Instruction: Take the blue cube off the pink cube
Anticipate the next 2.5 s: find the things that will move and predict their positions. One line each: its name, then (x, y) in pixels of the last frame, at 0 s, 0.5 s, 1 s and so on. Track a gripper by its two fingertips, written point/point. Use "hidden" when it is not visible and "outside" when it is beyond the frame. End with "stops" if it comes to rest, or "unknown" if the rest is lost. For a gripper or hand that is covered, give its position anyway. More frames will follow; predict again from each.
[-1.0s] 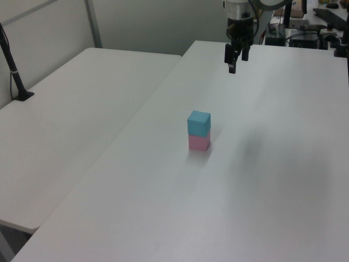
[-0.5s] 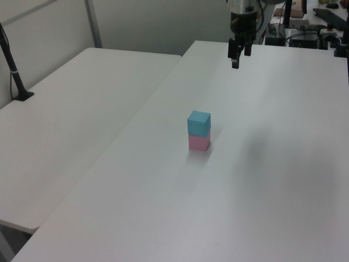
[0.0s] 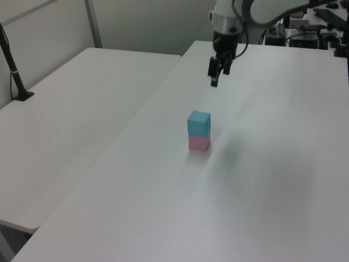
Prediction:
blue cube: (199, 123) (199, 123) (195, 114) (205, 106) (210, 105) (211, 105)
robot gripper: (214, 85)/(226, 74) (199, 120)/(211, 107) (192, 117)/(202, 106) (202, 110)/(210, 99) (207, 108)/(215, 98) (207, 96)/(216, 83)

